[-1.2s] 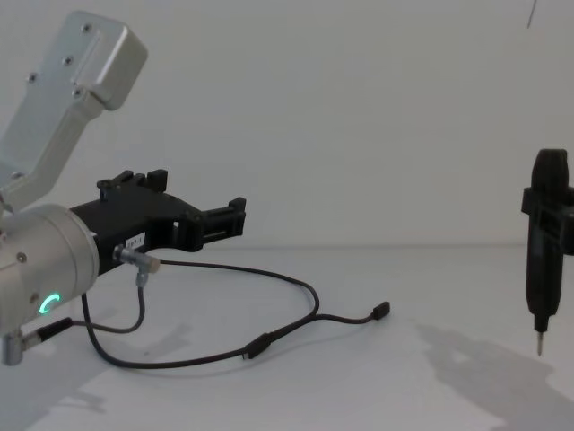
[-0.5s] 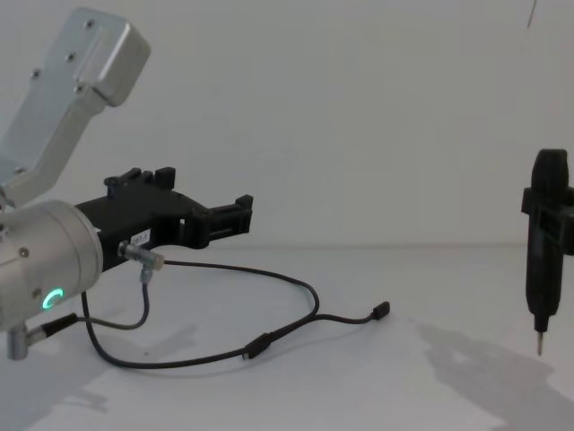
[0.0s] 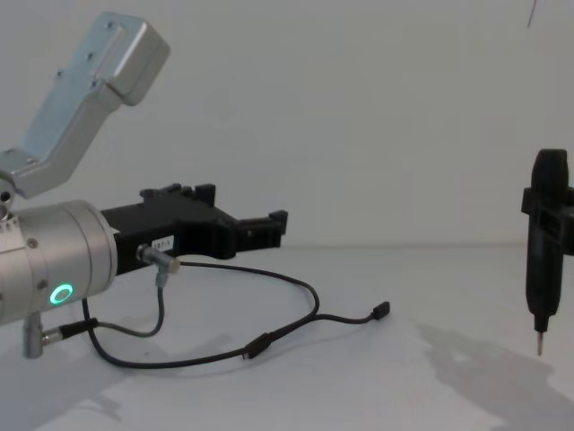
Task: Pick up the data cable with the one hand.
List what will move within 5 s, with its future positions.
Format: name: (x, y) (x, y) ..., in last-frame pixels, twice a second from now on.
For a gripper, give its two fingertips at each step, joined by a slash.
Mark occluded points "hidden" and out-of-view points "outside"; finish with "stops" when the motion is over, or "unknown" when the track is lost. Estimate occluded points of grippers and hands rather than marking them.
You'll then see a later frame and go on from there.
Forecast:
black data cable: (228, 315) (228, 315) (228, 315) (228, 315) (228, 315) (228, 315) (229, 314) (231, 308) (233, 294) (235, 285) (238, 279)
black tester pen: (546, 242) (546, 242) (546, 242) (546, 242) (546, 242) (546, 242) (546, 242) (546, 242) (546, 242) (531, 216) (509, 181)
left gripper: (281, 224)/(207, 196) (294, 273)/(232, 235) (307, 322)/(258, 274) (316, 346)/(270, 298) (331, 347)/(284, 302) (334, 338)/(302, 309) (329, 328)/(316, 315) (328, 308)/(323, 301) (326, 272)/(321, 266) (322, 253)/(318, 246) (319, 242)/(316, 235)
right gripper: (528, 201)/(548, 198) (528, 201)/(548, 198) (528, 201)/(548, 198) (528, 201)/(548, 198) (528, 201)/(548, 198) (528, 201)/(548, 198) (528, 201)/(548, 198) (528, 201)/(548, 198) (528, 201)/(548, 198) (516, 174)/(539, 173) (497, 138)/(524, 139)

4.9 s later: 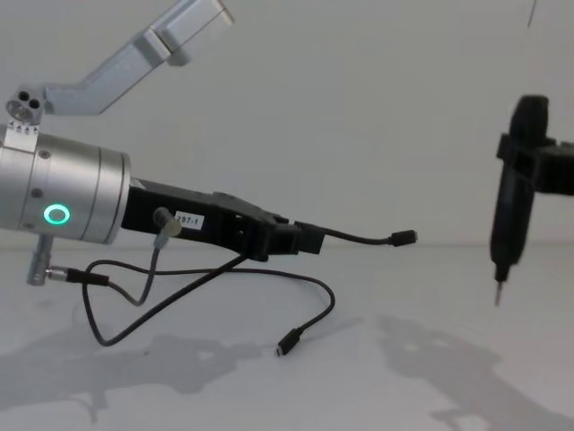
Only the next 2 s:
black tester pen: (517, 190) (477, 145) (450, 142) (448, 142) (453, 140)
right gripper: (504, 147)/(531, 147) (468, 101)/(497, 104) (443, 100)/(472, 104) (441, 101)/(470, 106) (447, 101)/(476, 105)

